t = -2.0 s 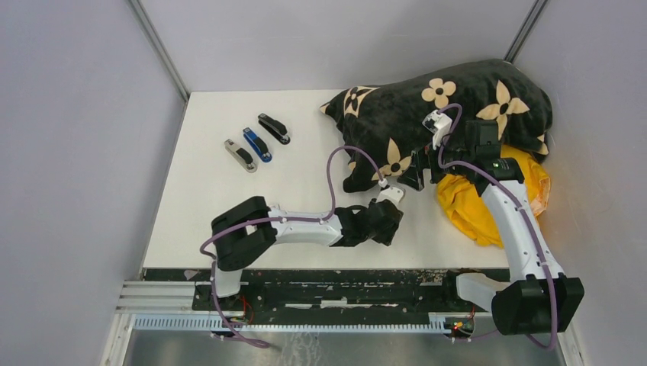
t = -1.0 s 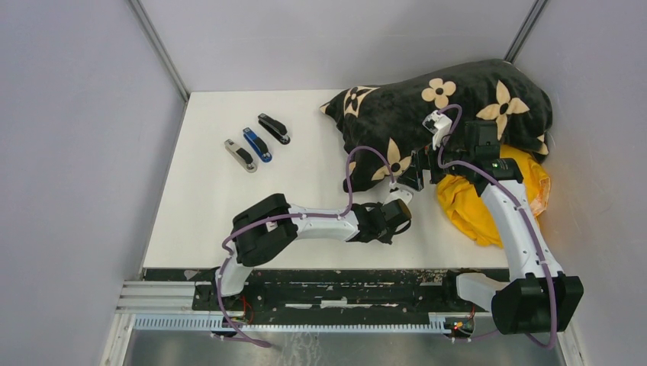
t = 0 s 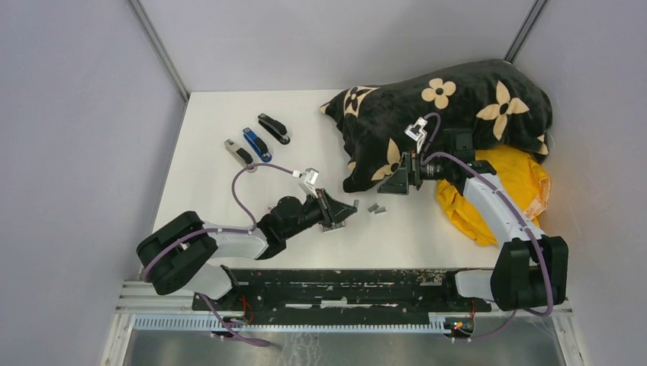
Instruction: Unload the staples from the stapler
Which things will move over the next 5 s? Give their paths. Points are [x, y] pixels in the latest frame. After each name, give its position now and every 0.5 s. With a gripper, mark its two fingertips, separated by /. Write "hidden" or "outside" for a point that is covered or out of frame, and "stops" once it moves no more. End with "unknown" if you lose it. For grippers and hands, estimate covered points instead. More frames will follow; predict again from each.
small silver staple strip: [356, 204] [352, 190] [346, 187] [345, 187] [346, 190] [348, 193] [349, 200] [341, 224] stops
robot's left gripper: [355, 208]/[356, 209] [351, 195]/[351, 195] [345, 190]/[345, 191] [345, 192]/[345, 192] [345, 192]/[345, 193] [345, 193]/[345, 193] [317, 206]/[323, 207] [292, 222]/[300, 221] [287, 225]/[294, 224] stops
robot's right gripper: [377, 189]/[384, 182] [353, 176]/[356, 176] [346, 178]/[346, 179] [346, 173]/[346, 172] [344, 184]/[344, 183] [344, 184]/[344, 184] [344, 196]/[345, 195] [334, 223]/[337, 221] [328, 221]/[331, 220] stops

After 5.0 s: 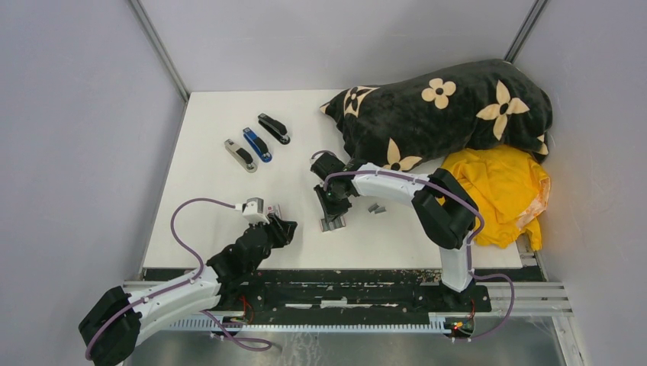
robot's left gripper: [287, 223]/[295, 222] [287, 224]/[295, 222] [287, 223]/[295, 222] [287, 223]/[295, 222] [293, 223]/[298, 223] [303, 231]/[305, 231] [309, 230]/[311, 230] [312, 229]/[314, 229] stops

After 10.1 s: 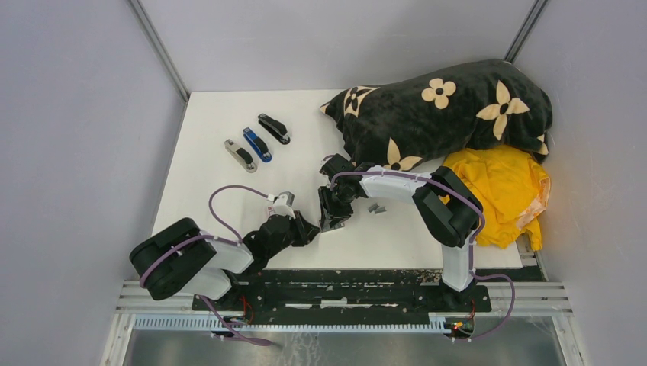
robot's left gripper: [317, 228]/[319, 228] [315, 229]/[317, 229] [307, 223]/[314, 223] [316, 216]/[331, 223] [360, 204]/[373, 212] [369, 205]/[378, 211] [367, 206]/[373, 212] stops
robot's right gripper: [322, 226]/[331, 225] [322, 224]/[331, 223] [316, 224]/[328, 221] [353, 191]/[357, 174] [389, 172]/[397, 158] [392, 169]/[402, 160] stops

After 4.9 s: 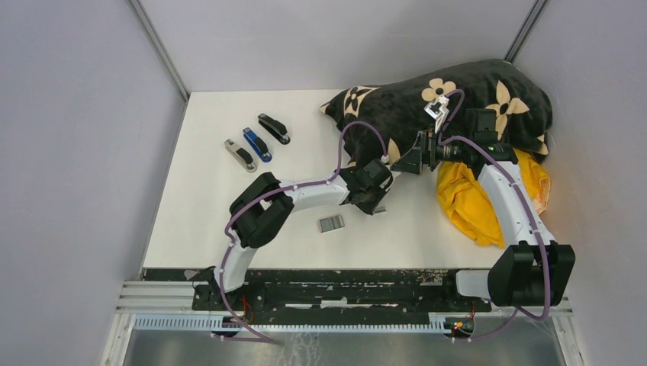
small silver staple strip: hidden hidden hidden [347, 185] [350, 186] [351, 188] [351, 190] [351, 193] [346, 209] [338, 221] [334, 220]
robot's left gripper: [371, 209]/[373, 210] [362, 207]/[363, 208] [348, 201]/[349, 202] [345, 189]/[346, 190] [349, 191]/[350, 192] [350, 192]/[350, 193] [350, 192]/[350, 193] [350, 192]/[351, 195] [308, 188]/[314, 190] [281, 199]/[289, 199] [276, 202]/[284, 201]
robot's right gripper: [391, 166]/[400, 159] [390, 165]/[399, 157] [377, 175]/[381, 166] [361, 176]/[362, 171] [353, 179]/[352, 175] [351, 182]/[350, 179] [350, 185]/[349, 183] [350, 188]/[350, 187] [345, 195]/[346, 193] [338, 222]/[340, 220] [326, 220]/[329, 218]

